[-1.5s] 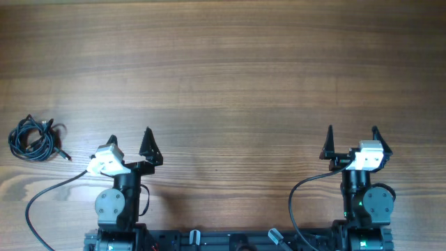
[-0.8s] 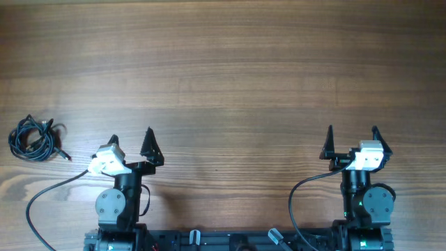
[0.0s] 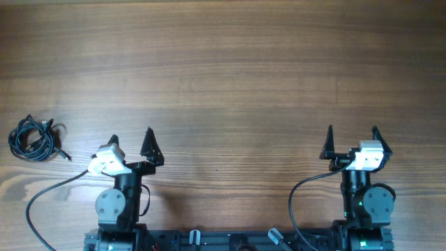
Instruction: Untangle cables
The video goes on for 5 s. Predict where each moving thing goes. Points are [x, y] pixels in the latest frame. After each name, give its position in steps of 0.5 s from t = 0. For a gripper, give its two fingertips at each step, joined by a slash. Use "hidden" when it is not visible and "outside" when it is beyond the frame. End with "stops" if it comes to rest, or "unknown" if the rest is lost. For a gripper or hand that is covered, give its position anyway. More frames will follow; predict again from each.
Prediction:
robot's left gripper: [116, 135]/[149, 130] [116, 135]/[149, 130] [116, 135]/[149, 130] [116, 135]/[149, 130] [116, 135]/[149, 130] [116, 135]/[149, 130] [116, 135]/[149, 130] [116, 135]/[149, 130] [116, 135]/[149, 130] [116, 135]/[149, 130] [107, 142]/[143, 135]

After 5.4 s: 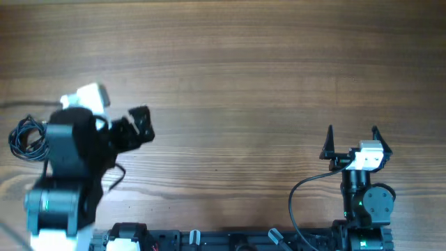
black cable bundle: [35, 139] [35, 139] [35, 139] [50, 134] [114, 119] [157, 119] [168, 123] [168, 123] [170, 123] [173, 124] [174, 125]
robot's left gripper: [108, 120]/[147, 109] [110, 106]/[112, 104] [31, 125]/[43, 106] [40, 119]/[40, 119] [91, 88]/[91, 88] [170, 102]/[170, 102] [163, 99]/[180, 93] [163, 100]/[174, 92] [179, 97]/[180, 97] [178, 102]/[183, 99] [180, 103]/[181, 103]
robot's right gripper: [330, 127]/[371, 127] [330, 127]/[371, 127] [330, 127]/[371, 127] [330, 127]/[371, 127] [330, 127]/[371, 127] [330, 126]/[372, 126] [325, 124]/[368, 118] [293, 99]/[322, 88] [280, 111]/[296, 109] stops

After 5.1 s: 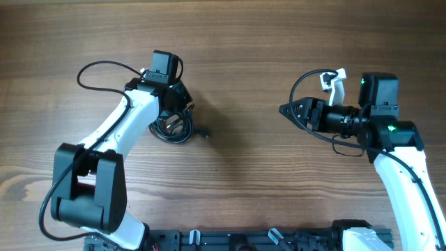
black cable bundle: [174, 125] [198, 116] [195, 125] [194, 128] [194, 126] [199, 125] [204, 124] stops
robot's left gripper: [181, 103]/[181, 102] [196, 94]/[196, 94] [198, 109]/[203, 106] [163, 123]/[183, 111] [165, 129]/[187, 121] [178, 128]/[191, 124] [187, 125]/[198, 121] [180, 120]/[193, 117] [184, 121]/[195, 119] [181, 120]/[192, 118] [180, 123]/[191, 121]
robot's right gripper: [281, 109]/[296, 112] [269, 112]/[279, 117] [248, 122]/[259, 126] [245, 118]/[260, 122] [227, 121]/[242, 125] [228, 115]/[240, 120] [227, 115]/[239, 120] [229, 116]/[241, 121] [230, 118]/[241, 123] stops

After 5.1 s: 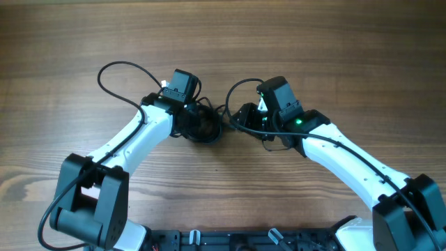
black cable bundle: [204, 122] [205, 119] [212, 120] [215, 121] [215, 121] [216, 122] [216, 123] [218, 123] [217, 122] [211, 118] [204, 115]
robot's left gripper: [180, 123]/[191, 121] [184, 123]/[187, 122] [196, 123]/[197, 123] [199, 123]/[199, 123] [199, 123]/[200, 123] [198, 123]/[201, 123] [196, 124]/[198, 124] [183, 116]/[210, 111] [199, 117]/[217, 117] [188, 119]/[192, 119] [182, 124]/[184, 123]
robot's right gripper: [231, 120]/[242, 125] [231, 120]/[242, 125] [229, 110]/[242, 117] [230, 108]/[230, 108] [231, 105]/[245, 113] [231, 111]/[240, 116] [225, 110]/[225, 110] [229, 109]/[229, 109] [225, 101]/[225, 101] [223, 97]/[224, 97] [230, 95]/[230, 95]

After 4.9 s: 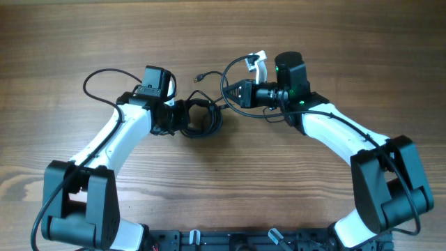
black cable bundle: [203, 114] [204, 117] [206, 119] [214, 120] [221, 121] [228, 121] [235, 120] [237, 120] [236, 120] [234, 120] [229, 94]
robot's left gripper: [182, 124]/[185, 123] [168, 122]/[168, 122] [197, 126]/[197, 126] [209, 127]/[210, 127] [208, 120]/[209, 120] [219, 124]/[220, 123] [224, 121]/[225, 121] stops
robot's right gripper: [225, 91]/[225, 91] [241, 110]/[242, 111] [229, 105]/[239, 102] [238, 100]/[238, 100] [234, 124]/[234, 124] [228, 116]/[229, 116] [221, 103]/[234, 99] [229, 130]/[229, 130] [237, 102]/[237, 102] [236, 128]/[236, 128] [257, 81]/[258, 81]

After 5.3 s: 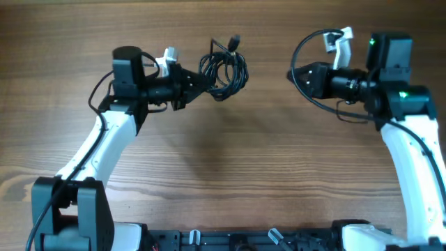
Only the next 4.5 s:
black cable bundle: [224, 70] [225, 61] [227, 69] [239, 99] [231, 109] [219, 115] [208, 123] [204, 125] stops
robot's left gripper: [213, 82]/[213, 82] [216, 72]/[216, 71] [216, 77]/[216, 76] [223, 101]/[223, 101] [229, 111]/[229, 111] [183, 119]/[206, 110] [167, 116]/[188, 99] [179, 129]/[197, 109] [194, 130]/[202, 118] [187, 125]/[189, 123]
robot's right gripper: [287, 75]/[290, 75] [257, 68]/[255, 68] [245, 66]/[245, 66] [265, 60]/[265, 60] [257, 72]/[257, 72] [238, 102]/[239, 102] [219, 95]/[219, 95] [218, 98]/[218, 98] [217, 96]/[217, 96] [242, 85]/[242, 85]

